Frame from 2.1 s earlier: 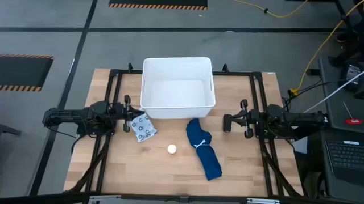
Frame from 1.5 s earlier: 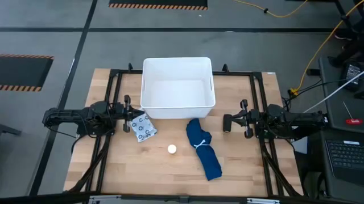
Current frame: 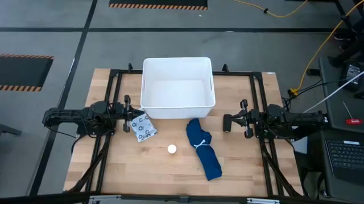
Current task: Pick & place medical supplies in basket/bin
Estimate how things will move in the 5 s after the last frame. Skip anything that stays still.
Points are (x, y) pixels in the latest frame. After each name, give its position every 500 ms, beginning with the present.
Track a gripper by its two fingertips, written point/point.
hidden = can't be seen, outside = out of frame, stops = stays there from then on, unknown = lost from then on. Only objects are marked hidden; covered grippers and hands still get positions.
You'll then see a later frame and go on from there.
robot's left gripper: (145, 113)/(145, 113) (145, 113)/(145, 113) (145, 113)/(145, 113) (145, 112)/(145, 113) (145, 111)/(145, 111) (144, 115)/(144, 115) (143, 109)/(143, 109) (144, 114)/(144, 114) (142, 119)/(142, 119) (145, 121)/(145, 121) (146, 121)/(146, 121)
robot's right gripper: (229, 119)/(229, 118) (229, 119)/(229, 118) (229, 119)/(229, 118) (229, 119)/(229, 118) (229, 114)/(229, 113) (228, 114)/(228, 113) (226, 106)/(226, 106) (222, 102)/(222, 102) (225, 109)/(225, 109) (229, 120)/(229, 120) (232, 123)/(233, 122)

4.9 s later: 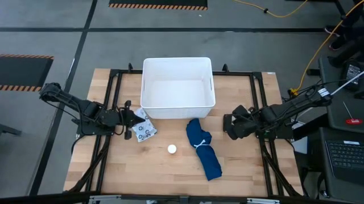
black bandage roll: (227, 123) (227, 123) (227, 123) (227, 123) (227, 123) (227, 123) (227, 123) (227, 122) (226, 117) (226, 105) (225, 97)
robot's right gripper: (232, 123)/(233, 122) (229, 126)/(235, 121) (227, 124)/(236, 119) (223, 124)/(232, 121) (222, 126)/(230, 123) (222, 125)/(230, 123) (222, 125)/(229, 123) (223, 124)/(228, 123) (224, 119)/(229, 117) (223, 107)/(227, 103) (220, 103)/(223, 97)

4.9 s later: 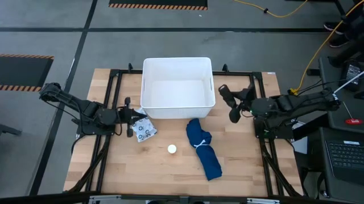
black bandage roll: (227, 95) (218, 104) (211, 107) (196, 96) (185, 81) (178, 69) (179, 67) (176, 72) (174, 78) (173, 81) (173, 82)
robot's right gripper: (223, 99)/(227, 94) (214, 108)/(216, 101) (210, 109)/(212, 102) (192, 98)/(193, 91) (182, 83)/(183, 77) (177, 72)/(178, 66) (181, 70)/(182, 64) (177, 76)/(177, 70) (173, 81)/(174, 76) (174, 85)/(174, 80) (173, 86)/(174, 80)

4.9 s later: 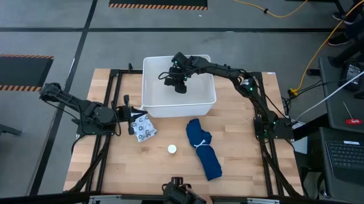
black bandage roll: (173, 82) (173, 82) (172, 83) (172, 83) (172, 83) (173, 87) (173, 90) stops
robot's right gripper: (173, 85)/(174, 80) (173, 86)/(174, 80) (174, 87)/(174, 82) (173, 87)/(173, 82) (172, 87)/(173, 82) (172, 88)/(173, 80) (171, 83)/(172, 75) (172, 78)/(172, 71) (172, 79)/(172, 77) (181, 83)/(181, 83) (200, 100)/(200, 99)

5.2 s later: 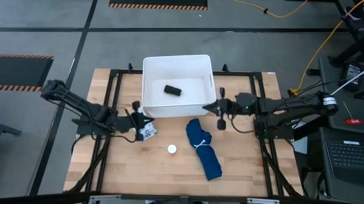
robot's left gripper: (155, 120)/(155, 120) (160, 132)/(160, 132) (155, 135)/(155, 135) (157, 130)/(157, 134) (158, 129)/(158, 137) (159, 129)/(157, 135) (156, 125)/(154, 132) (156, 125)/(154, 132) (154, 125)/(152, 132) (154, 130)/(153, 132) (153, 130)/(152, 133)
robot's right gripper: (203, 108)/(203, 108) (204, 115)/(204, 115) (204, 118)/(204, 117) (202, 121)/(202, 120) stops

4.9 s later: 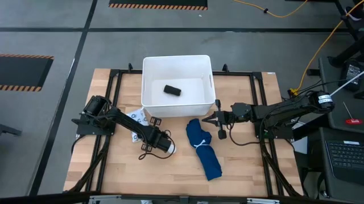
white patterned packet: (138, 124) (136, 124) (134, 124) (134, 125) (136, 129) (139, 134) (143, 131) (147, 131) (159, 121) (168, 102) (177, 87)
robot's left gripper: (153, 130)/(152, 133) (152, 131)/(151, 135) (148, 132)/(148, 132) (148, 134)/(148, 134) (149, 130)/(149, 130) (146, 129)/(146, 129) (147, 124)/(147, 124) (148, 124)/(148, 124) (153, 115)/(153, 115) (157, 90)/(157, 90) (171, 72)/(171, 72)

